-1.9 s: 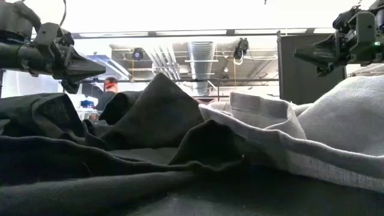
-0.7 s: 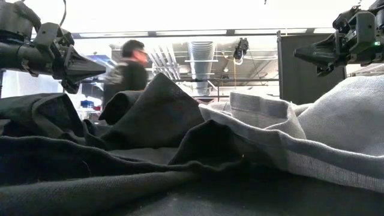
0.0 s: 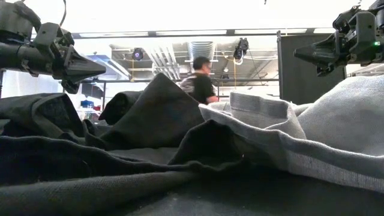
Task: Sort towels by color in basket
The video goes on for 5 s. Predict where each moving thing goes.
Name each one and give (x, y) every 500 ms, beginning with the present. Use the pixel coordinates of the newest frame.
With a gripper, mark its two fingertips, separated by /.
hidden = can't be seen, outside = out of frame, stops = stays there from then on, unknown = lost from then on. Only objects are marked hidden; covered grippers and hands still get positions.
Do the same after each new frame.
left gripper: (106, 68)/(106, 71) (106, 68)/(106, 71) (106, 68)/(106, 71) (103, 48)/(103, 51) (97, 18)/(96, 20) (105, 24)/(105, 27) (114, 30)/(115, 34) (116, 27)/(116, 30) (117, 27)/(118, 30) (117, 28)/(118, 31) (119, 30)/(120, 33)
right gripper: (294, 52)/(294, 56) (294, 52)/(294, 56) (294, 52)/(294, 56) (292, 47)/(292, 51) (286, 38)/(287, 43) (264, 71)/(265, 75) (246, 82)/(249, 85) (230, 81)/(233, 84) (220, 96)/(223, 98) (224, 116)/(230, 117) (229, 126)/(231, 127)

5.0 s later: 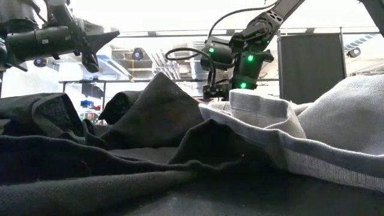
blue towel: hidden (214, 102) (228, 74) (242, 45) (255, 48) (267, 59) (269, 72) (267, 81) (266, 89) (263, 96) (264, 101)
left gripper: (119, 30)/(120, 33) (119, 32)/(121, 35) (118, 28)/(119, 31) stops
right gripper: (229, 126)/(231, 127) (217, 93)/(220, 94) (230, 59)/(233, 60) (243, 25)/(246, 26) (249, 32)/(252, 33) (253, 49)/(256, 49) (253, 64)/(256, 64) (253, 67)/(256, 68) (254, 71)/(257, 72) (258, 78)/(261, 79) (262, 88)/(265, 89)

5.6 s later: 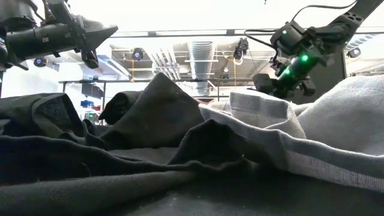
blue towel: (265, 108) (265, 108) (265, 108) (265, 108) (265, 108) (265, 108) (265, 108) hidden hidden hidden (260, 92)
right gripper: (268, 100)/(271, 101) (267, 98)/(270, 99) (267, 100)/(271, 101) (265, 98)/(272, 100) (260, 93)/(271, 94) (254, 87)/(269, 88) (251, 88)/(268, 89) (252, 99)/(268, 100) (254, 106)/(264, 108) (256, 94)/(259, 95) (262, 81)/(266, 82)

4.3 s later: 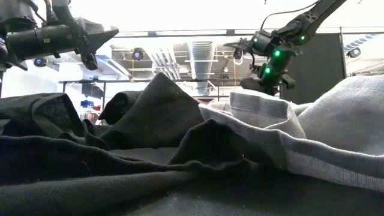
blue towel: hidden (260, 92) hidden hidden hidden (272, 110) (272, 110) hidden hidden hidden hidden
right gripper: (255, 105)/(259, 106) (258, 75)/(261, 76) (272, 93)/(275, 94) (280, 105)/(284, 106) (273, 99)/(282, 100) (278, 95)/(288, 94) (297, 103)/(300, 103) (283, 114)/(286, 114) (278, 108)/(281, 109) (277, 94)/(280, 94) (301, 94)/(304, 94)

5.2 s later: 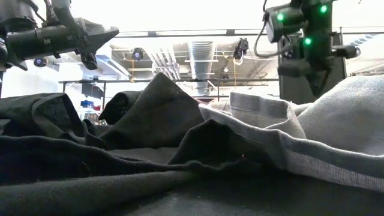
left gripper: (118, 28)/(119, 32) (118, 28)/(119, 32) (118, 29)/(119, 32) (118, 29)/(119, 32) (118, 29)/(119, 32) (118, 29)/(119, 32) (118, 28)/(119, 32) (126, 20)/(127, 23) (131, 17)/(132, 19) (132, 12)/(134, 15) (134, 7)/(135, 12)
right gripper: (315, 96)/(318, 96) (329, 109)/(332, 109) (329, 113)/(332, 113) (320, 116)/(323, 116) (255, 108)/(259, 109) (254, 113)/(257, 113) (250, 94)/(256, 95) (292, 90)/(296, 90) (285, 117)/(290, 114) (277, 124)/(281, 122) (269, 84)/(272, 84)

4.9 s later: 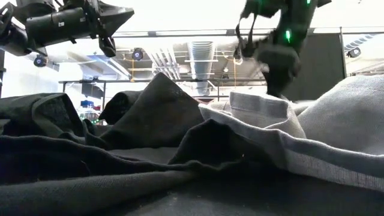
light gray towel: (275, 114) (232, 66) (265, 41) (238, 38) (225, 34) (226, 27) (216, 26) (205, 24) (194, 34) (182, 43) (169, 51)
left gripper: (133, 8)/(134, 13) (135, 3)/(137, 8) (134, 0)/(136, 7) (140, 10)/(141, 18) (149, 16)/(149, 24) (162, 19)/(162, 24) (180, 24)/(180, 33) (197, 29)/(197, 41) (181, 19)/(180, 27) (164, 8)/(164, 13) (151, 0)/(150, 1)
right gripper: (271, 101)/(274, 101) (260, 16)/(264, 16) outside outside outside outside outside outside outside outside (216, 31)/(224, 34)

